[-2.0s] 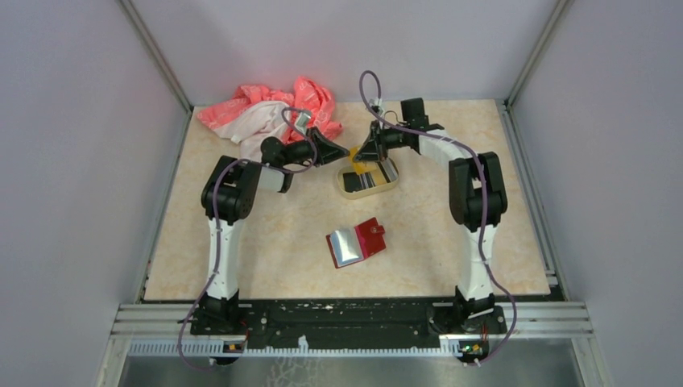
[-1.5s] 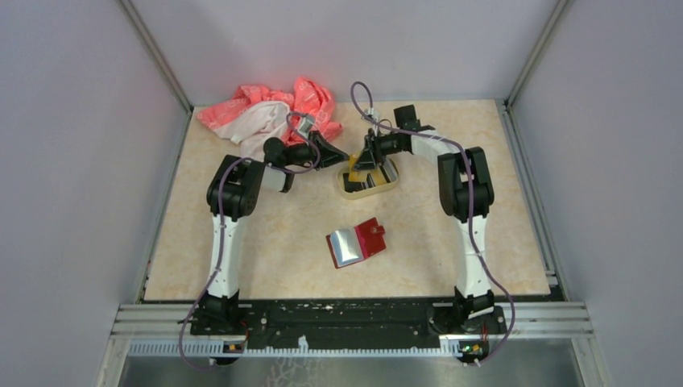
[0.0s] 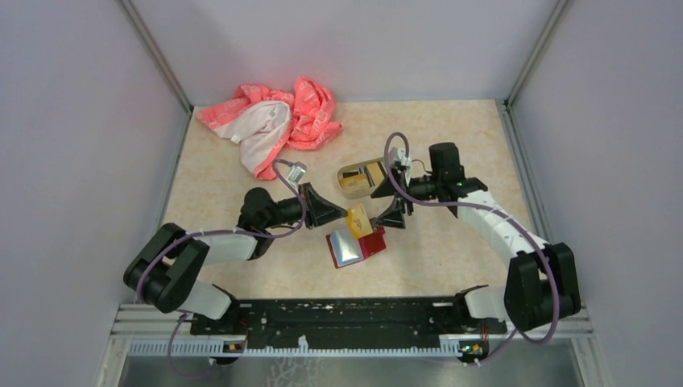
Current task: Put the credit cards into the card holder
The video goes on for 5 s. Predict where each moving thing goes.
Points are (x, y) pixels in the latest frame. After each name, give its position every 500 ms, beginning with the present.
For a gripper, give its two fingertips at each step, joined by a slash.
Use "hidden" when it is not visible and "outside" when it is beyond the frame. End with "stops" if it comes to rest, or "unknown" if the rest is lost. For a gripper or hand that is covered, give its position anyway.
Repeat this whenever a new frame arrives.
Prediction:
yellow credit card: (359, 221) (357, 227) (356, 233) (357, 226) (357, 221) (357, 224) (357, 230) (357, 228) (357, 226) (358, 223) (354, 235)
robot's left gripper: (347, 212)/(347, 212) (346, 218)/(346, 218) (346, 224)/(346, 224) (341, 221)/(346, 236) (349, 226)/(351, 243) (359, 228)/(359, 228) (356, 236)/(356, 236) (355, 236)/(355, 236) (336, 231)/(339, 238) (345, 246)/(346, 246) (361, 228)/(363, 229)
robot's right gripper: (371, 222)/(370, 197) (362, 227)/(361, 211) (357, 232)/(357, 222) (354, 225)/(354, 225) (355, 217)/(355, 217) (357, 221)/(355, 214) (363, 225)/(361, 213) (359, 227)/(358, 224) (362, 221)/(362, 220) (362, 218)/(362, 217) (359, 232)/(359, 232)

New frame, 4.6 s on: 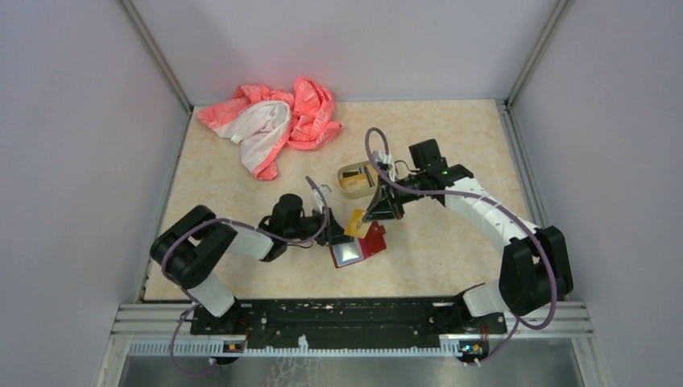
yellow credit card: (357, 223) (355, 236) (367, 236) (368, 238) (368, 237) (368, 233) (368, 230) (368, 230) (368, 229) (371, 218) (374, 207)
robot's left gripper: (352, 238)/(353, 238) (361, 230)/(363, 231) (354, 223)/(357, 223) (353, 237)/(356, 237) (347, 239)/(348, 240) (327, 230)/(345, 236) (330, 231)/(345, 234) (334, 232)/(348, 234) (342, 233)/(351, 234) (355, 238)/(362, 239) (369, 237)/(375, 238)
robot's right gripper: (362, 219)/(362, 219) (362, 236)/(361, 236) (370, 233)/(370, 233) (370, 234)/(371, 233) (371, 232)/(371, 232) (371, 227)/(371, 226) (371, 226)/(371, 225) (371, 226)/(371, 225) (371, 224)/(371, 224) (378, 215)/(378, 215) (379, 203)/(379, 203)

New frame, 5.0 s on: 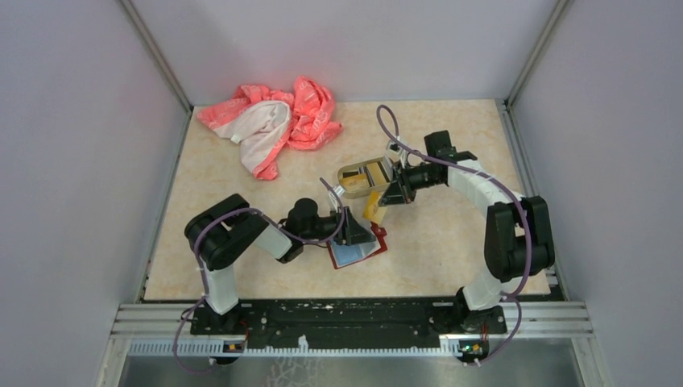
yellow credit card: (375, 206) (371, 213) (370, 221) (368, 229) (366, 234) (364, 234) (363, 238) (367, 248) (363, 253) stops
robot's left gripper: (370, 237)/(375, 238) (373, 243)/(375, 243) (362, 239)/(365, 241) (341, 244)/(345, 244) (341, 242)/(344, 242) (325, 244)/(333, 245) (326, 247)/(334, 247) (329, 242)/(335, 242) (311, 241)/(326, 243) (319, 258)/(329, 259) (324, 256)/(333, 257)
robot's right gripper: (379, 203)/(379, 203) (375, 208)/(375, 207) (375, 217)/(375, 217) (368, 223)/(368, 223) (369, 229)/(369, 229) (367, 229)/(367, 229) (365, 233)/(365, 233) (370, 243)/(370, 243) (367, 249)/(368, 249) (363, 250)/(364, 250) (361, 251)/(362, 251)

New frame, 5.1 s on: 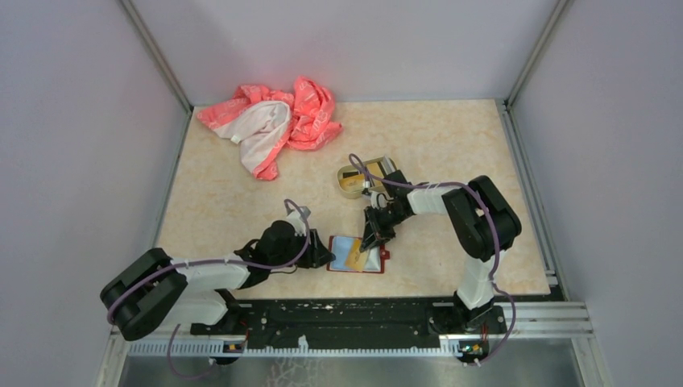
yellow credit card: (359, 254) (357, 254) (356, 254) (354, 253) hidden hidden hidden hidden hidden hidden (346, 233)
robot's left gripper: (325, 256)/(334, 257) (329, 254)/(337, 255) (333, 250)/(340, 251) (325, 245)/(335, 247) (365, 256)/(374, 259) (367, 254)/(376, 257) (361, 252)/(373, 256) (357, 249)/(370, 253) (351, 244)/(367, 249) (354, 240)/(367, 248) (313, 220)/(327, 222)
robot's right gripper: (361, 251)/(362, 251) (359, 250)/(361, 250) (358, 250)/(359, 250) (355, 249)/(358, 249) (355, 249)/(358, 249) (355, 249)/(358, 249) (353, 248)/(358, 248) (353, 244)/(358, 244) (355, 242)/(361, 241) (366, 226)/(369, 222) (369, 248)/(365, 235)

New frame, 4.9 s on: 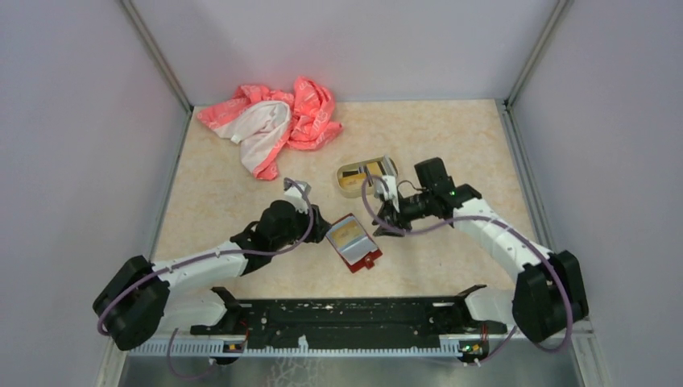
yellow credit card: (346, 233) (346, 233) (346, 233) (346, 233) (354, 234) (365, 236) stops
red card holder: (354, 243) (354, 243) (354, 243) (355, 243) (360, 243) (375, 236) stops
robot's left gripper: (318, 222)/(331, 226) (318, 226)/(331, 229) (311, 227)/(329, 229) (318, 225)/(330, 226) (330, 236)/(335, 238) (346, 255)/(352, 257) (343, 237)/(350, 240) (349, 238)/(354, 239) stops
robot's right gripper: (372, 233)/(372, 224) (367, 271)/(358, 255) (371, 267)/(360, 248) (361, 264)/(354, 249) (365, 252)/(364, 250) (392, 233)/(389, 216) (375, 234)/(376, 229) (376, 237)/(376, 234) stops

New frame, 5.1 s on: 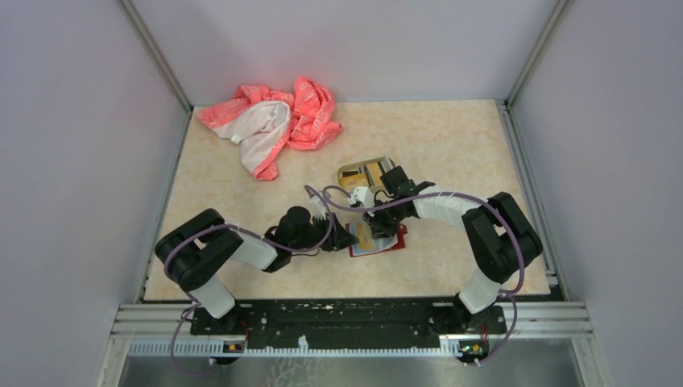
yellow credit card: (365, 237) (366, 237) (379, 235) (387, 234) stops
robot's left gripper: (353, 238)/(358, 239) (358, 240)/(363, 241) (368, 234)/(373, 235) (391, 233)/(396, 234) (371, 224)/(376, 228) (334, 210)/(350, 217) (316, 221)/(332, 226) (311, 228)/(326, 231) stops
robot's right gripper: (373, 237)/(373, 236) (373, 237)/(373, 236) (382, 222)/(384, 217) (391, 202)/(394, 197) (388, 203)/(391, 198) (389, 200)/(393, 193) (373, 146)/(384, 136) (382, 156)/(390, 152) (384, 166)/(393, 163) stops

